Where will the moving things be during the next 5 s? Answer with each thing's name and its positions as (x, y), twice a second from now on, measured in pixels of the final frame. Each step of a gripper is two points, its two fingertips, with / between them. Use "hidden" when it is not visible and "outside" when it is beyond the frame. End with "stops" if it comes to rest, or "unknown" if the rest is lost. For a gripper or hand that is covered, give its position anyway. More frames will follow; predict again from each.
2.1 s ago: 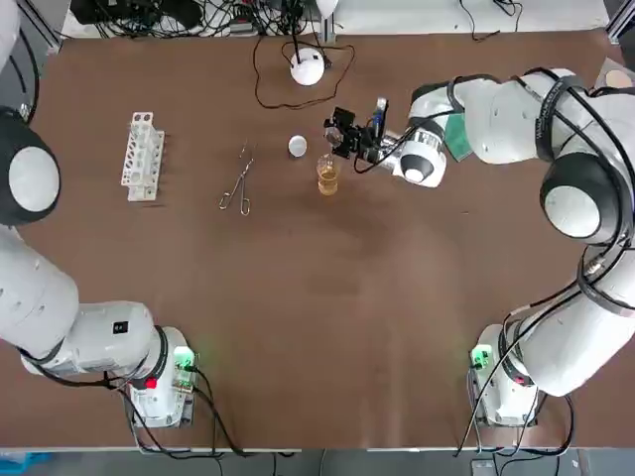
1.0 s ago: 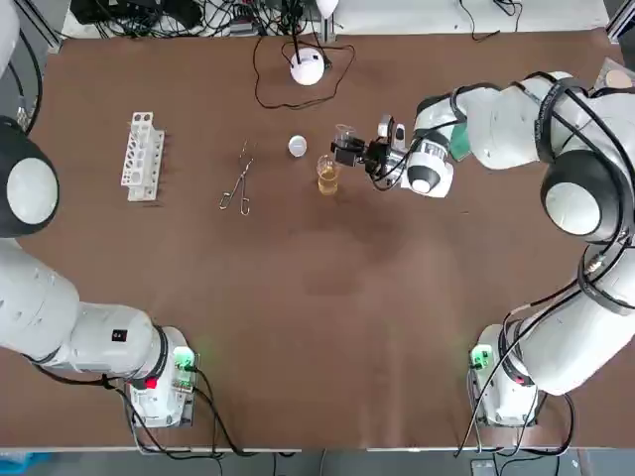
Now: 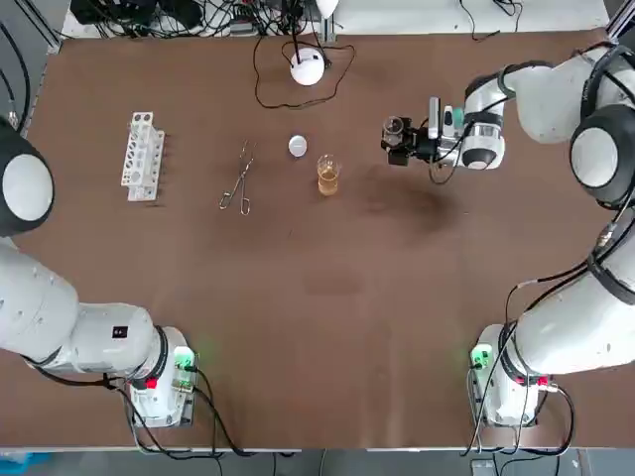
clear glass beaker: (392, 133) (431, 151) (455, 166) (474, 175) (479, 179) (481, 183) (480, 188) (477, 190) stops
right gripper: (385, 128)/(382, 145) (424, 146)/(421, 163) (448, 161)/(445, 178) (465, 171)/(466, 187) (470, 174)/(471, 190) (472, 178)/(473, 195) (470, 183)/(471, 199) (467, 185)/(469, 201) (465, 187)/(467, 203) stops

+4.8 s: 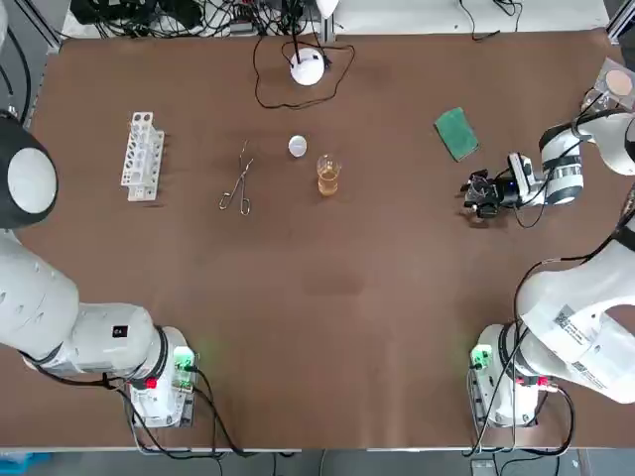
right gripper: (461, 188)/(464, 205) (459, 187)/(463, 206) (459, 186)/(463, 207) (461, 182)/(467, 210) (461, 181)/(467, 211) (462, 178)/(469, 209) (464, 175)/(472, 206) (467, 168)/(476, 200) (475, 152)/(486, 180) (482, 131)/(495, 153) (480, 102)/(489, 117)

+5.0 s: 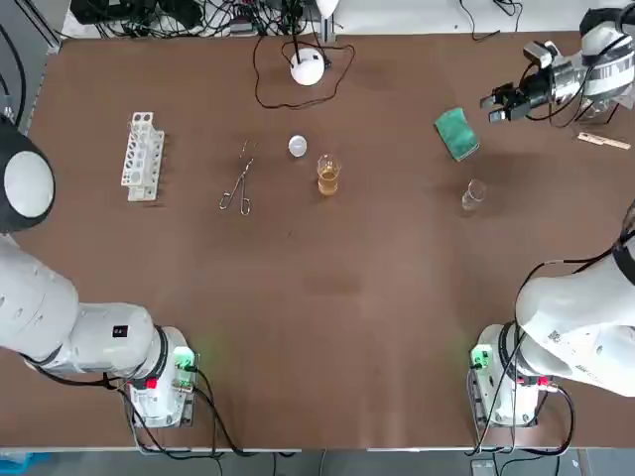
right gripper: (480, 102)/(489, 117) (477, 81)/(482, 90) (475, 65)/(480, 72) (476, 59)/(488, 67) (481, 53)/(500, 61) (485, 47)/(511, 55) (500, 29)/(533, 34) (524, 10)/(561, 13) (526, 15)/(563, 18) (529, 18)/(566, 21) (530, 20)/(567, 22)

